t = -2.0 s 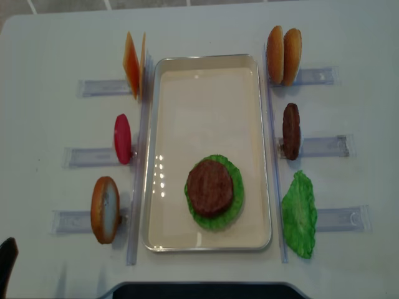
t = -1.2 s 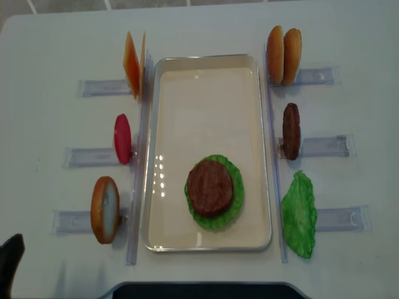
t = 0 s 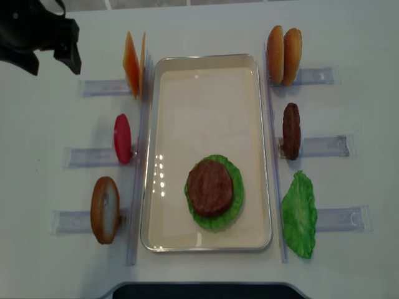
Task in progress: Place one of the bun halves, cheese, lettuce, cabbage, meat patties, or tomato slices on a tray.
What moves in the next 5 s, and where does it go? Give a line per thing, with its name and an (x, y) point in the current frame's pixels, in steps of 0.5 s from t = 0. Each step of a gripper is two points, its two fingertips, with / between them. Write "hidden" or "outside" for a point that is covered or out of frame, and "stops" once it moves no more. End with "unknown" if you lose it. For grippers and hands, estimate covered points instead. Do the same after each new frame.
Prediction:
orange cheese slice: (142, 66) (142, 66) (142, 66) (142, 66) (142, 66) (142, 66) (142, 67) (158, 41) (174, 56) (190, 146) (198, 165)
black robot gripper: (79, 73)/(36, 75) (100, 42)/(63, 44) (116, 32)/(81, 35) (152, 45)/(116, 45) (161, 61)/(126, 59) (160, 73)/(131, 70) (145, 76)/(140, 75) (157, 47)/(153, 47) (173, 66)/(169, 66) (185, 159)/(181, 162) (193, 177)/(189, 179)

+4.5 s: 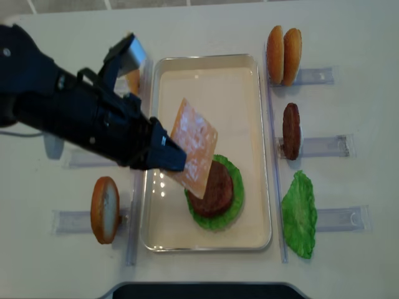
orange cheese slice: (190, 149) (198, 165) (206, 181) (206, 181) (217, 181) (212, 176) (209, 178) (205, 181) stops
black robot gripper: (185, 163)/(181, 166) (194, 177)/(190, 180) (202, 192)/(198, 194) (201, 192)/(197, 194) (211, 192)/(207, 195) (207, 187)/(203, 190) (205, 188)/(197, 192) (205, 188)/(187, 193) (191, 176)/(166, 179) (143, 143)/(115, 143) (60, 148)/(29, 152)

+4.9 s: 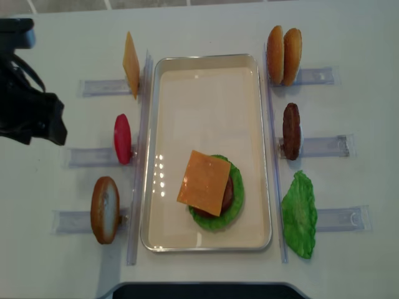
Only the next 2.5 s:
black robot gripper: (64, 140)/(30, 142) (49, 176)/(27, 184) (42, 240)/(24, 257) (21, 236)/(0, 240) (14, 237)/(0, 239) (12, 238)/(0, 239)

